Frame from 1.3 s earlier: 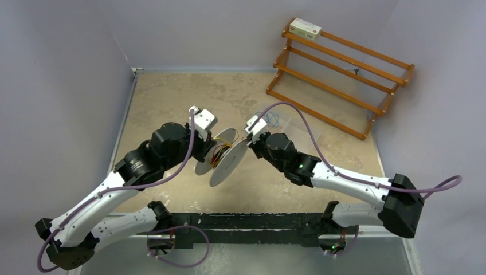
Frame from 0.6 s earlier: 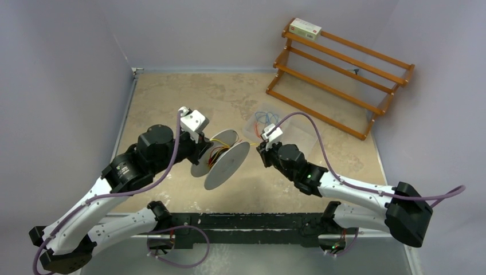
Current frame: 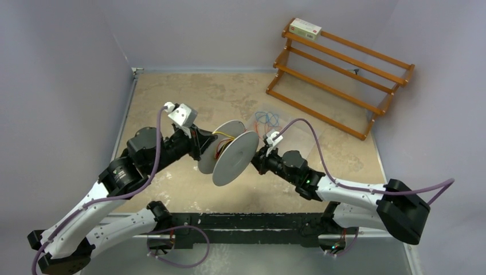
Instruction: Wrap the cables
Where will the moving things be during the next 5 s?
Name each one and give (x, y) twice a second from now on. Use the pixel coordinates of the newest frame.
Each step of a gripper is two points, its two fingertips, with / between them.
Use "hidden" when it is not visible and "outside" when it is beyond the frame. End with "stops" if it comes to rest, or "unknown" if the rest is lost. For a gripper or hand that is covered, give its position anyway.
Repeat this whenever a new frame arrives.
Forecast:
white cable spool: (228, 153) (228, 150) (228, 147) (228, 144) (225, 132) (223, 125) (220, 126) (218, 128) stops
yellow cable: (226, 143) (225, 142) (225, 141) (225, 140) (224, 131) (223, 125) (220, 126) (218, 128) stops
robot's left gripper: (216, 134)/(217, 135) (210, 126)/(211, 127) (199, 118)/(200, 118) (201, 118)/(202, 118) (197, 112)/(197, 112) (192, 107)/(192, 107) (188, 109)/(189, 109) (187, 111)/(188, 110) stops
robot's right gripper: (247, 155)/(247, 155) (245, 160)/(245, 160) (243, 161)/(243, 161) (244, 164)/(244, 164) (237, 167)/(237, 167) (227, 172)/(227, 172) (243, 168)/(244, 164) (256, 159)/(261, 154) (253, 152)/(259, 147) (252, 142)/(258, 138) (251, 141)/(251, 141)

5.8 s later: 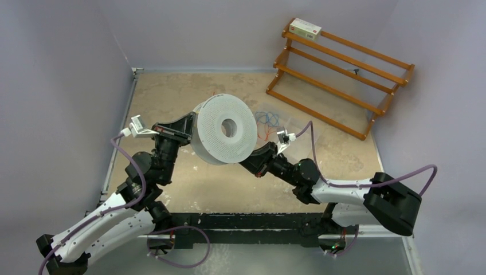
white cable spool: (223, 129) (220, 119) (210, 106) (210, 98) (221, 103) (229, 110) (231, 119) (224, 126) (210, 125) (208, 133) (212, 136)
yellow cable: (222, 129) hidden hidden hidden (217, 111) (221, 115) (223, 121) (218, 125) (206, 124) (207, 133) (212, 136)
robot's left gripper: (193, 112)/(193, 112) (190, 112)/(190, 112) (183, 112)/(184, 111) (187, 111)/(188, 110) (209, 120)/(210, 120) (212, 126)/(213, 126) (212, 130)/(213, 130) (204, 126)/(205, 126) (194, 124)/(195, 123) (196, 128)/(197, 128) (201, 130)/(202, 130)
robot's right gripper: (234, 156)/(234, 156) (228, 138)/(228, 138) (216, 125)/(216, 125) (214, 118)/(214, 118) (202, 139)/(203, 138) (206, 153)/(207, 150) (222, 167)/(224, 162) (243, 167)/(246, 161) (254, 161)/(261, 156) stops

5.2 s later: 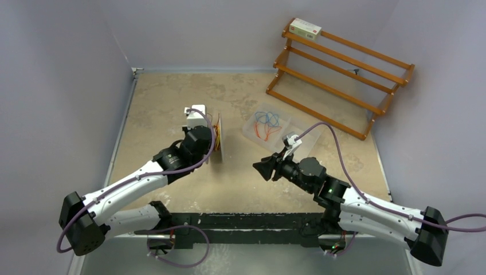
white cable spool: (213, 137) (215, 139) (212, 140) (209, 141) (206, 141) (204, 139) (203, 139) (203, 139) (205, 139) (207, 140) (209, 141)
robot's left gripper: (202, 131)/(203, 131) (203, 130)/(206, 130) (198, 129)/(208, 129) (204, 132)/(205, 132) (197, 126)/(198, 126) (193, 118)/(194, 118) (198, 121)/(199, 122) (210, 122)/(210, 122) (218, 125)/(219, 126) (224, 128)/(226, 130) (229, 132)/(239, 140)
robot's right gripper: (253, 164)/(261, 159) (250, 167)/(258, 162) (239, 160)/(248, 154) (241, 159)/(249, 153) (242, 160)/(250, 155) (250, 159)/(260, 153) (268, 157)/(280, 154) (273, 158)/(285, 157) (275, 158)/(289, 158) stops

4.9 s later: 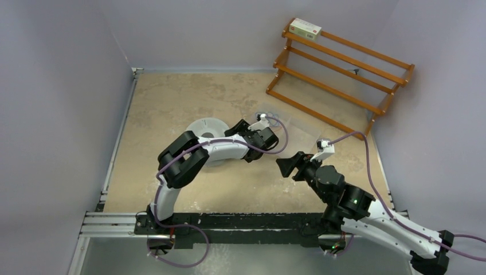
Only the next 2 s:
robot's left gripper: (227, 131)/(236, 138) (236, 130)/(251, 137) (238, 120)/(256, 126) (203, 107)/(225, 109) (174, 120)/(197, 117)
robot's right gripper: (277, 159)/(291, 159) (277, 160)/(291, 160) (270, 160)/(289, 159) (270, 138)/(291, 137) (290, 116)/(311, 120)

